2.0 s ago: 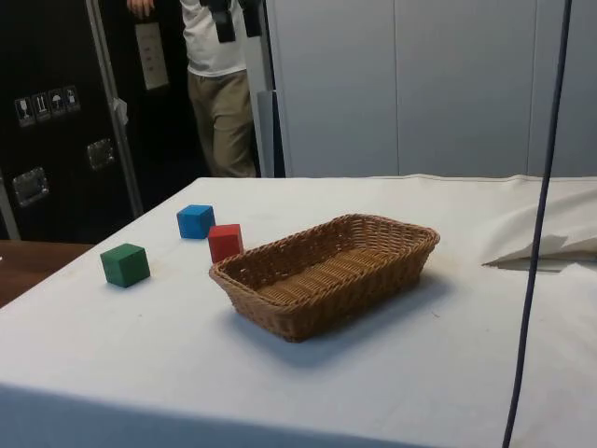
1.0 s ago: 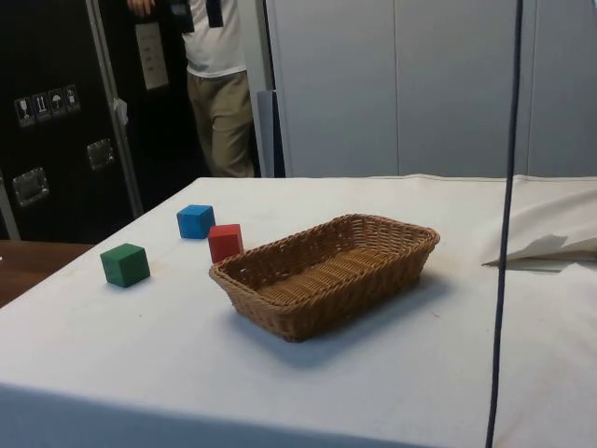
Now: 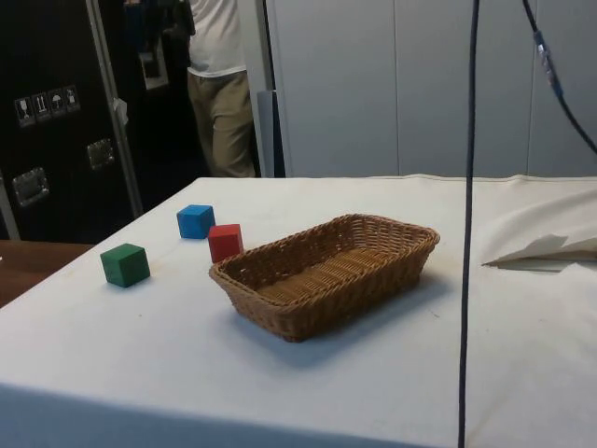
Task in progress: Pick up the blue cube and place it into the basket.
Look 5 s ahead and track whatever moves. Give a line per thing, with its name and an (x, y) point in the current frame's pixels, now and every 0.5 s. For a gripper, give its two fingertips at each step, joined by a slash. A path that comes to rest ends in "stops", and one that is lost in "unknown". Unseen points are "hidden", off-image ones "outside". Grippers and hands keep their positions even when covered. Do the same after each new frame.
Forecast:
black robot gripper: (152, 76)/(183, 65) (143, 87)/(174, 76) (151, 123)/(180, 111) (158, 155)/(185, 142) (165, 172)/(189, 158) (171, 189)/(193, 174) (177, 203)/(197, 187) (181, 213)/(202, 197) (184, 223)/(204, 208) (186, 232)/(205, 217) (189, 228)/(204, 215)

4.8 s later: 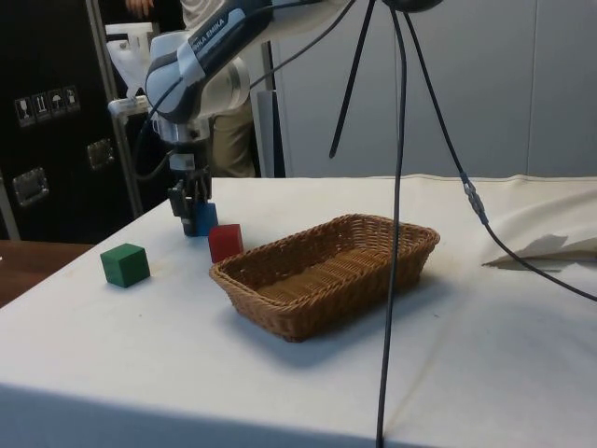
blue cube: (200, 219) (197, 207) (194, 180) (194, 151) (196, 130) (196, 123) (200, 122) (206, 121) (212, 122) (219, 125) (235, 130)
black robot gripper: (190, 232)/(205, 219) (187, 221)/(202, 208) (183, 194)/(200, 181) (182, 167)/(200, 154) (184, 146)/(203, 134) (184, 140)/(202, 128) (188, 140)/(206, 128) (193, 139)/(212, 127) (199, 139)/(218, 127) (206, 143)/(225, 130) (222, 147)/(241, 134)

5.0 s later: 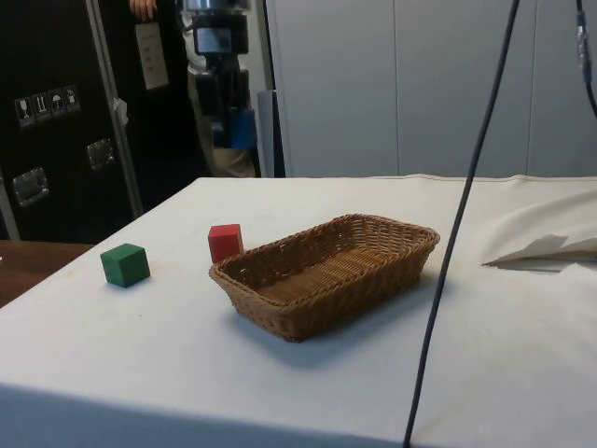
blue cube: (235, 130) (253, 140) (272, 158) (290, 171) (303, 190) (311, 216) (312, 247) (314, 262) (316, 270) stops
black robot gripper: (222, 147)/(241, 134) (240, 159)/(257, 146) (259, 177)/(277, 163) (277, 191)/(294, 177) (290, 210)/(306, 195) (298, 237)/(313, 220) (298, 268)/(314, 250) (301, 283)/(317, 265) (299, 282)/(318, 260) (292, 260)/(312, 239) (278, 227)/(298, 208)

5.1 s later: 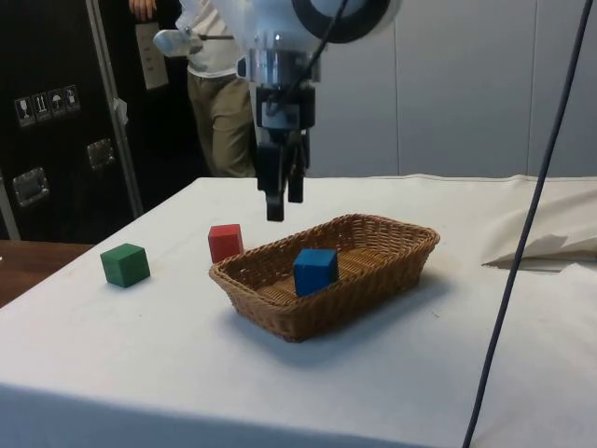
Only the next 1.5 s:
black robot gripper: (275, 220)/(296, 202) (251, 204)/(272, 188) (250, 186)/(271, 171) (251, 171)/(272, 157)

